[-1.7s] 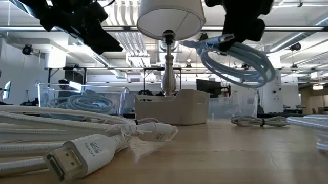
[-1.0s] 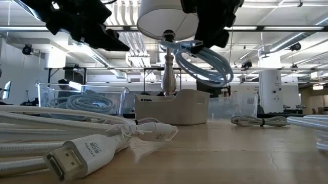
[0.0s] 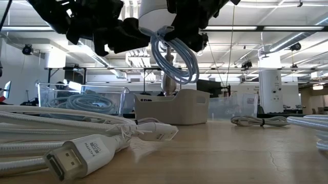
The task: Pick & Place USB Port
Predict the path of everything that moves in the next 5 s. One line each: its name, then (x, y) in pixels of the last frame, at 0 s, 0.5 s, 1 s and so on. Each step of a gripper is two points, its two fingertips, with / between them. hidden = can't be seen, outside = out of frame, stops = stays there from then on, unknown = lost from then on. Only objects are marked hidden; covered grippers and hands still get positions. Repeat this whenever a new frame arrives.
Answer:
coiled light blue cable: (173, 55) (169, 56) (165, 57) (164, 57) (163, 57) (159, 55) (152, 54) (133, 58) (108, 69) (98, 80) (97, 85)
robot's left gripper: (153, 41)/(148, 45) (156, 38)/(151, 42) (155, 39)/(152, 41) (153, 42)/(152, 43) (152, 41)/(151, 42) (150, 38)/(149, 39) (142, 41)/(142, 42) (128, 41)/(129, 41) (104, 50)/(105, 50) (99, 62)/(99, 62) (100, 71)/(101, 71)
robot's right gripper: (166, 40)/(166, 43) (164, 38)/(164, 41) (162, 37)/(162, 39) (162, 36)/(162, 40) (162, 36)/(163, 44) (163, 35)/(164, 43) (180, 44)/(182, 48) (180, 44)/(181, 48) (181, 46)/(182, 50) (182, 50)/(183, 54) (183, 52)/(184, 55)

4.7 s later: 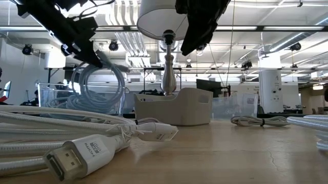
coiled light blue cable: (98, 84) (96, 86) (95, 89) (94, 92) (94, 96) (94, 100) stops
robot's left gripper: (99, 65)/(100, 65) (100, 73)/(101, 73) (90, 75)/(94, 76) (79, 75)/(84, 80) (77, 84)/(81, 86) (67, 80)/(71, 82) (81, 64)/(85, 65) (101, 56)/(103, 54) (112, 58)/(112, 54) (122, 66)/(118, 60) (116, 74)/(111, 66)
robot's right gripper: (183, 51)/(184, 54) (183, 54)/(184, 57) (186, 63)/(185, 64) (184, 62)/(184, 64) (179, 60)/(180, 62) (181, 64)/(181, 66) (181, 64)/(181, 66) (183, 66)/(183, 68) stops

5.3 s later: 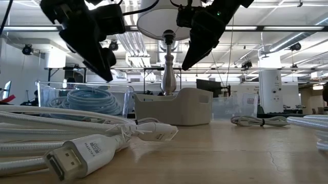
white braided HDMI cable: (74, 141) (74, 141) (73, 141) (73, 142) (57, 138) (65, 112) (86, 71) (112, 67) (139, 72) (167, 78) (164, 92)
robot's left gripper: (110, 80)/(104, 70) (89, 106)/(80, 94) (83, 124)/(74, 115) (77, 131)/(69, 126) (71, 126)/(71, 126) (82, 91)/(82, 91) (101, 42)/(101, 41) (123, 29)/(123, 29) (143, 24)/(143, 24) (153, 52)/(153, 52) (155, 77)/(155, 78)
robot's right gripper: (184, 68)/(184, 69) (184, 68)/(184, 70) (185, 68)/(184, 69) (185, 69)/(184, 69) (185, 69)/(183, 69) (185, 69)/(184, 69) (197, 75)/(196, 75) (209, 73)/(207, 74) (229, 72)/(226, 74) (238, 60)/(235, 65) (238, 59)/(235, 65)

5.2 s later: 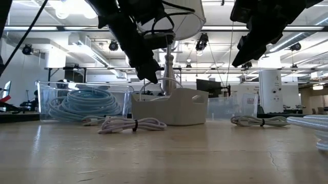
robot's left gripper: (155, 81)/(155, 81) (154, 81)/(156, 84) (154, 83)/(157, 88) (156, 72)/(159, 78) (170, 53)/(174, 55) (162, 27)/(162, 23) (149, 39)/(146, 36) (144, 30)/(137, 27) (144, 28)/(135, 27) (141, 34)/(132, 33) (141, 34)/(132, 33)
robot's right gripper: (237, 59)/(234, 65) (236, 59)/(233, 64) (236, 58)/(233, 64) (232, 50)/(227, 55) (213, 18)/(209, 25) (206, 29)/(202, 35) (204, 52)/(199, 57) (233, 67)/(225, 74) (289, 61)/(272, 71) outside/(308, 96) outside/(306, 121)

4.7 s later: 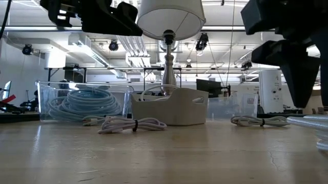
coiled white braided cable: (314, 130) (315, 134) (311, 136) (294, 106) (273, 67) (231, 63) (189, 59) (171, 72) (162, 88) (165, 95) (169, 103)
robot's left gripper: (141, 34)/(132, 33) (141, 34)/(132, 33) (141, 35)/(132, 32) (141, 35)/(132, 32) (141, 35)/(132, 32) (139, 28)/(131, 24) (123, 29)/(113, 24) (120, 33)/(110, 28) (117, 39)/(107, 35) (115, 45)/(106, 41) (116, 45)/(106, 40)
robot's right gripper: outside/(303, 106) outside/(320, 129) outside/(303, 140) (300, 136)/(300, 136) (256, 82)/(256, 82) (206, 57)/(205, 56) (179, 51)/(179, 51) (163, 55)/(163, 55) (163, 81)/(163, 81) (166, 85)/(166, 85) (169, 85)/(169, 83)

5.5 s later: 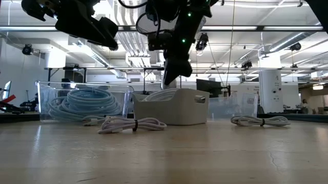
white USB cable with black tie: (260, 121) (260, 121) (260, 121) (260, 121) (260, 121) (256, 121) (254, 120) (257, 120) (260, 120) (251, 107) (234, 84)
robot's right gripper: (166, 83)/(166, 79) (179, 74)/(178, 71) (205, 74)/(204, 74) (230, 87)/(227, 88) (261, 110)/(258, 109) (250, 118)/(247, 116) (250, 118)/(247, 116) (261, 118)/(260, 116) (270, 127)/(269, 125) (266, 123)/(266, 123) (243, 88)/(243, 88)

